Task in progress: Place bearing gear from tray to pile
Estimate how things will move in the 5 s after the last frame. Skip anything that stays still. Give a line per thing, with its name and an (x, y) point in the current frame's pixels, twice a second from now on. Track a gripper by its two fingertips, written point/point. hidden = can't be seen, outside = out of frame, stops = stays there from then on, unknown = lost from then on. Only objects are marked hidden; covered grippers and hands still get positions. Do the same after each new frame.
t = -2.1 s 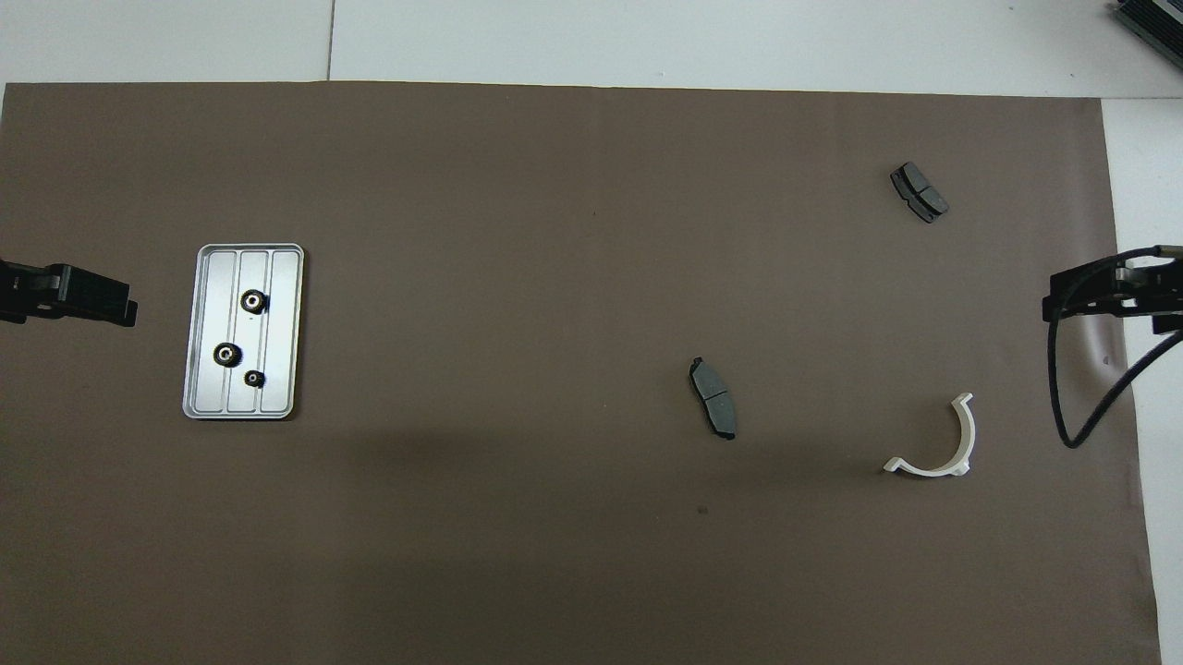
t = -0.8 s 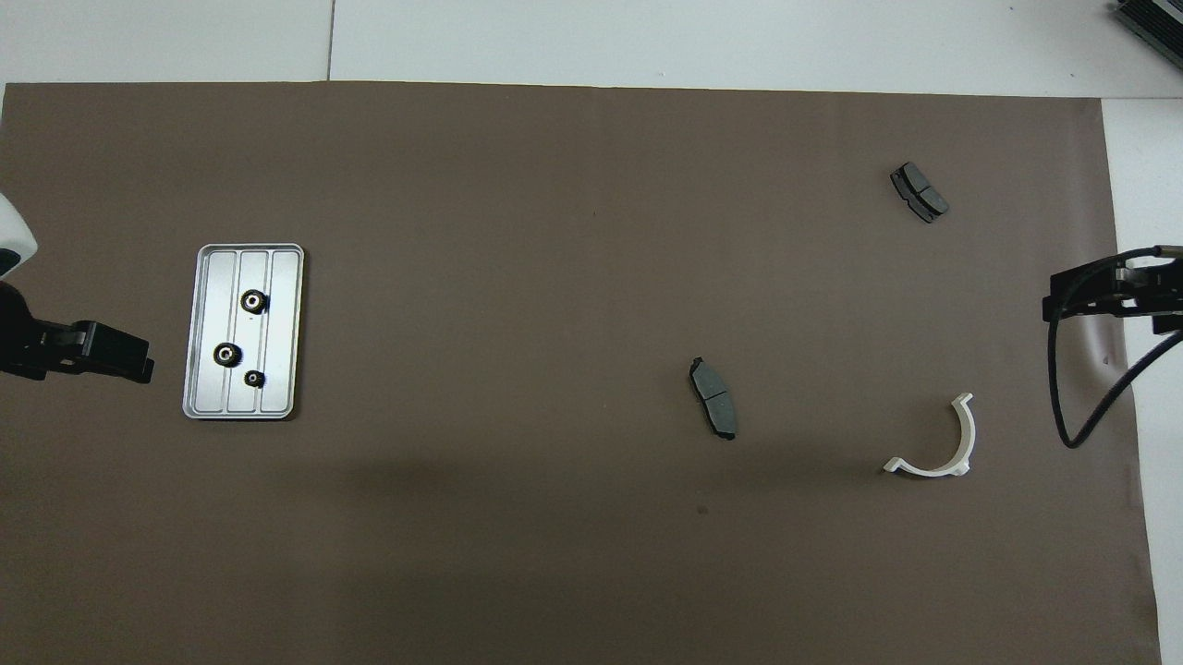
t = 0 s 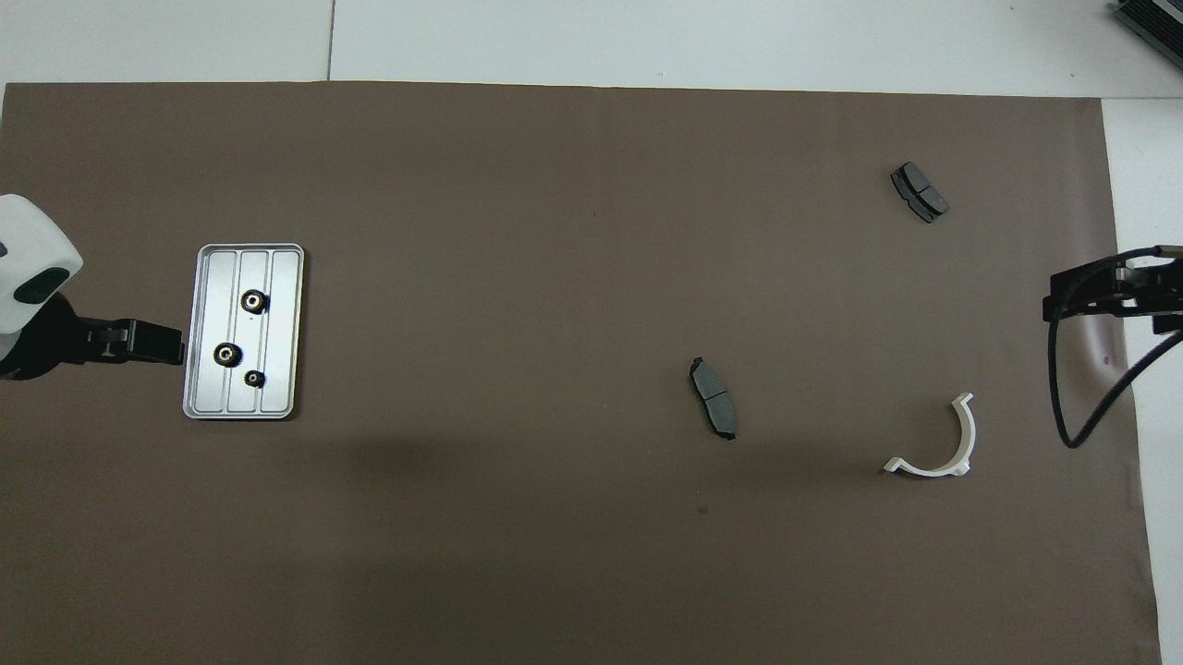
black bearing gear with silver centre: (255, 301) (255, 301) (255, 301) (255, 301) (255, 301) (255, 301) (255, 301) (255, 301) (254, 296) (299, 280) (410, 287)
robot's left gripper: (196, 337)/(109, 337) (240, 305)/(164, 305) (249, 301)/(194, 302) (253, 291)/(202, 294) (262, 290)/(212, 292) (265, 293)/(218, 296) (268, 300)/(228, 302) (264, 299)/(237, 300) (262, 298)/(238, 299) (268, 270)/(243, 270) (425, 287)/(400, 290)

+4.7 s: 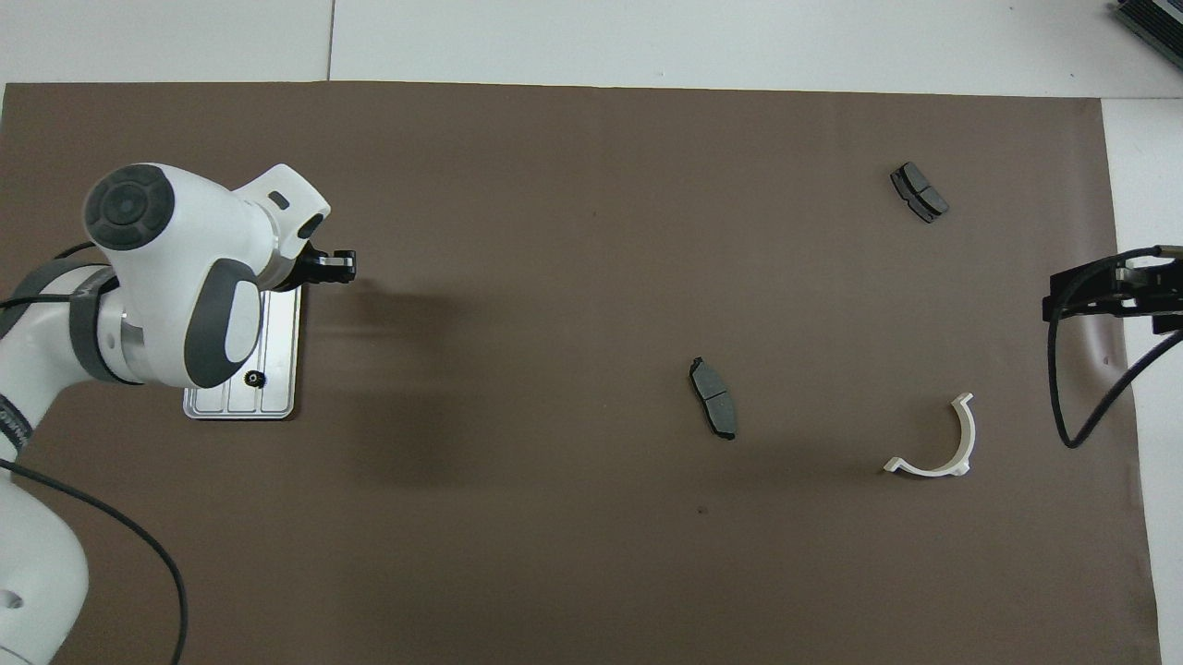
black bearing gear with silver centre: (342, 270) (475, 304) (590, 331) (605, 324) (589, 327) (579, 329) (579, 329) (579, 329) hidden hidden hidden
robot's left gripper: (332, 269)/(307, 270) (485, 308)/(461, 312) (576, 329)/(550, 332) (601, 317)/(559, 322) (462, 256)/(413, 266) (342, 287)/(297, 287) (275, 315)/(232, 314) (242, 344)/(199, 345) (237, 343)/(196, 346) (229, 340)/(187, 345) (238, 345)/(199, 351)
robot's right gripper: (1159, 319)/(1054, 308) (1160, 319)/(1055, 308) (1149, 296)/(1047, 285) (1142, 302)/(1041, 291) (1006, 284)/(917, 283) (758, 276)/(685, 275) (648, 303)/(580, 304) (620, 315)/(556, 320) (617, 326)/(561, 330) (610, 332)/(567, 336) (597, 331)/(573, 334)

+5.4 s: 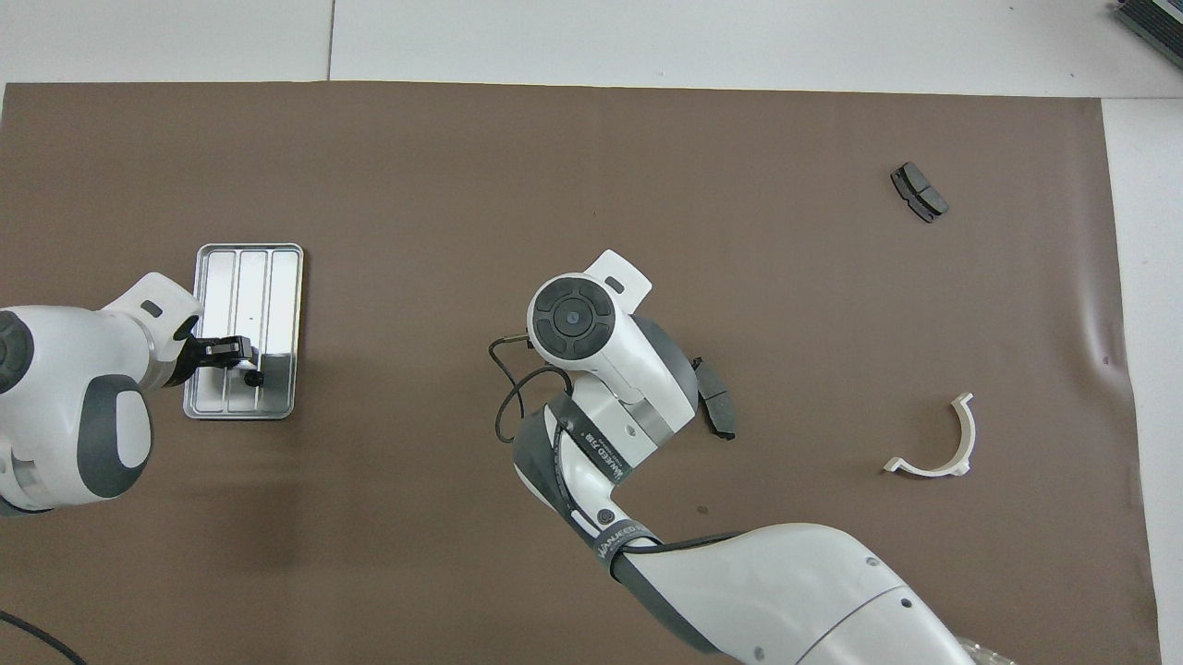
black bearing gear with silver centre: (227, 355) (228, 354) (261, 314) (379, 318) (520, 328) (573, 317) (579, 310) (579, 310) hidden hidden hidden
robot's left gripper: (237, 346)/(203, 351) (233, 347)/(208, 350) (278, 303)/(253, 306) (422, 315)/(397, 318) (541, 322)/(515, 321) (581, 284)/(535, 285) (500, 271)/(451, 276) (360, 311)/(311, 312) (273, 348)/(229, 349) (266, 373)/(226, 376) (263, 368)/(226, 372)
robot's right gripper: (604, 326)/(581, 328) (748, 256)/(722, 256) (898, 246)/(872, 249) (936, 279)/(912, 281) (926, 284)/(903, 285) (941, 280)/(891, 283) (919, 260)/(850, 258) (748, 269)/(678, 265) (642, 293)/(577, 291) (621, 301)/(557, 300) (619, 314)/(559, 314)

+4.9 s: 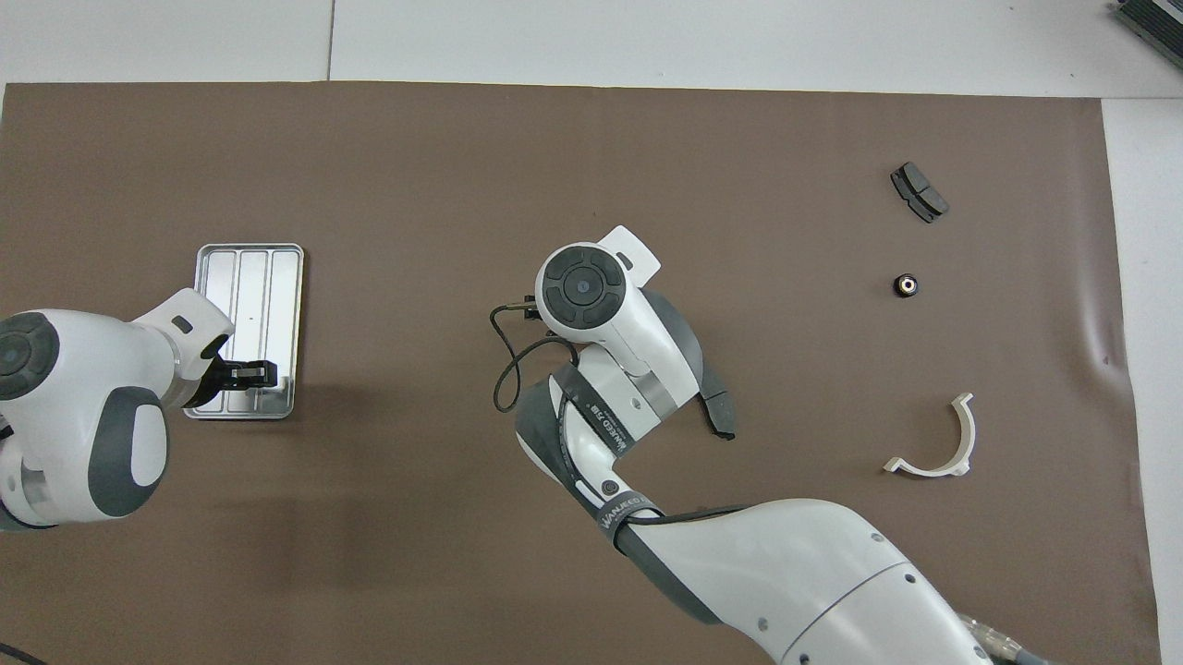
small black bearing gear: (255, 379) (255, 379) (255, 379) (255, 379) (255, 378) (257, 349) (331, 319) (493, 304) (561, 303) stops
robot's left gripper: (264, 370)/(226, 374) (255, 364)/(219, 368) (261, 367)/(229, 372) (260, 363)/(235, 366) (257, 362)/(240, 364) (256, 334)/(239, 337) (376, 301)/(360, 306) (510, 302)/(493, 308) (572, 283)/(547, 292) (545, 267)/(498, 286) (281, 280)/(216, 305)
robot's right gripper: (619, 312)/(557, 312) (613, 317)/(568, 318) (605, 312)/(566, 312) (602, 313)/(565, 313) (596, 312)/(573, 313) (649, 277)/(625, 276) (826, 271)/(800, 273) (866, 315)/(842, 317) (872, 327)/(849, 329) (882, 319)/(834, 323) (835, 262)/(763, 261)

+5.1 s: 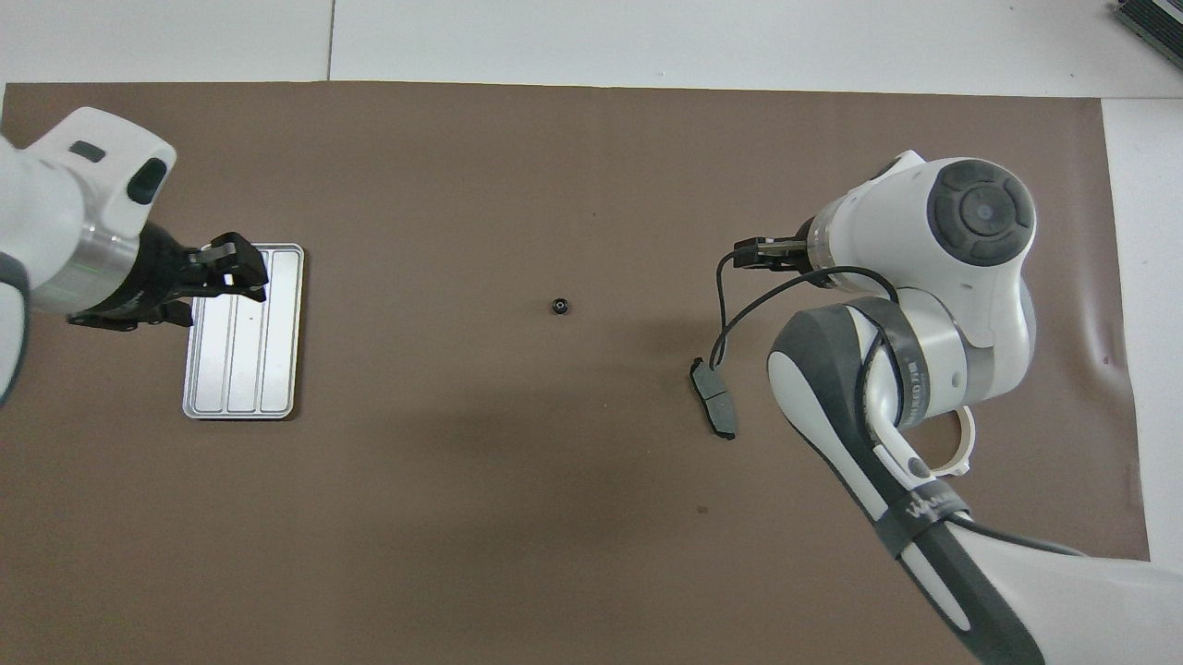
robot's left gripper: (231, 294)/(162, 317) (165, 312)/(80, 329) (162, 289)/(64, 303) (176, 288)/(80, 302) stops
robot's right gripper: (809, 258)/(736, 256) (668, 275)/(599, 270) (603, 297)/(538, 294) (604, 295)/(540, 294) (589, 307)/(540, 307) (580, 305)/(551, 305) (580, 305)/(551, 306) (579, 305)/(551, 306) (578, 305)/(553, 306) (574, 305)/(558, 306) (649, 260)/(633, 259)

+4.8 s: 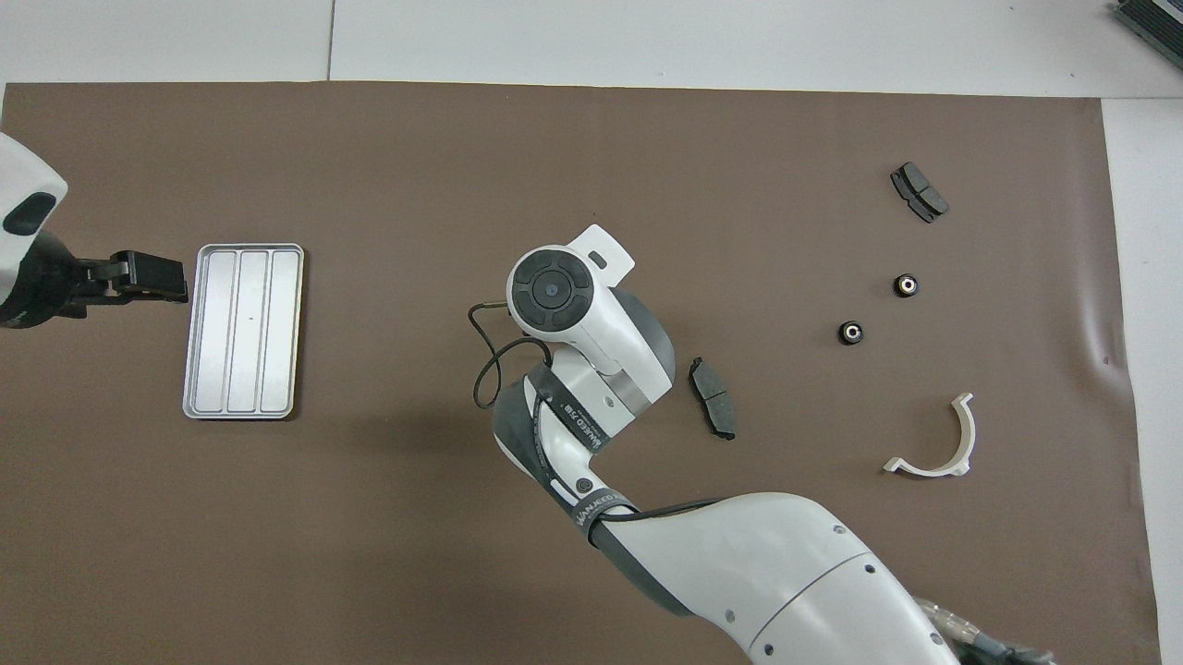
robot's right gripper: (600, 288)/(584, 288) (776, 222)/(758, 222) (866, 235)/(850, 235) (860, 249)/(838, 249) (906, 223)/(840, 223) (1002, 228)/(923, 224) (1103, 274)/(1013, 264) (1164, 300)/(1061, 292) (1162, 323)/(1058, 315) stops

